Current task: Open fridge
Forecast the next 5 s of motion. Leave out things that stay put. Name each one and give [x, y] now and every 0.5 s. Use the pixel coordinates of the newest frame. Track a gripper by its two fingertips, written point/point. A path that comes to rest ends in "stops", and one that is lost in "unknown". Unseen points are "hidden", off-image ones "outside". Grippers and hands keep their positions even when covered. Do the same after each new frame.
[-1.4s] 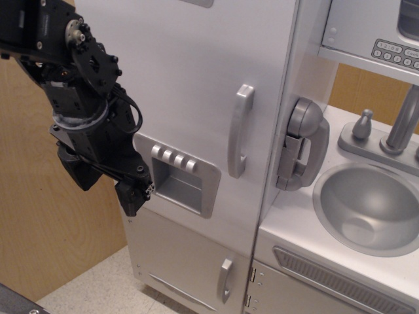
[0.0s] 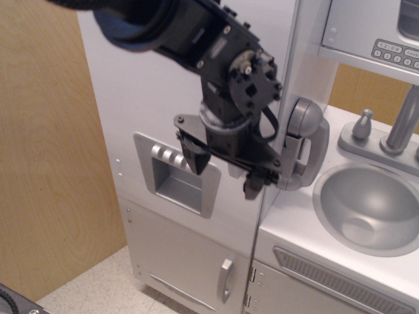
white fridge door with handle and ice dispenser: [187, 114] [187, 114] [187, 114] [184, 116] [168, 124] [162, 128] [162, 128] [162, 128] [162, 128] [121, 146] [86, 155]
black two-finger gripper: [198, 175]/[249, 200] [195, 146]/[245, 168] [204, 128]/[253, 145] [209, 138]/[236, 148] [177, 159]/[203, 170] [196, 193]/[234, 214] [249, 237]/[308, 271] [275, 198]/[333, 225] [239, 160]/[293, 181] [188, 191]/[242, 219] [131, 187]/[185, 213]

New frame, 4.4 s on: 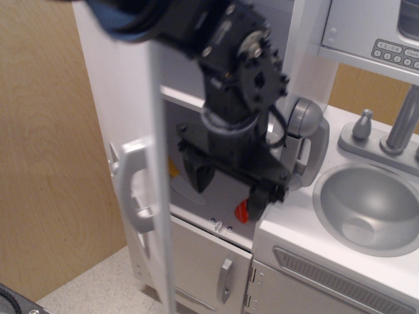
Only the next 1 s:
white fridge door with handle and ice dispenser: [128, 144] [93, 153] [58, 163]
black two-finger gripper: [200, 192]/[253, 220] [142, 188]/[196, 214] [85, 184]/[139, 208]

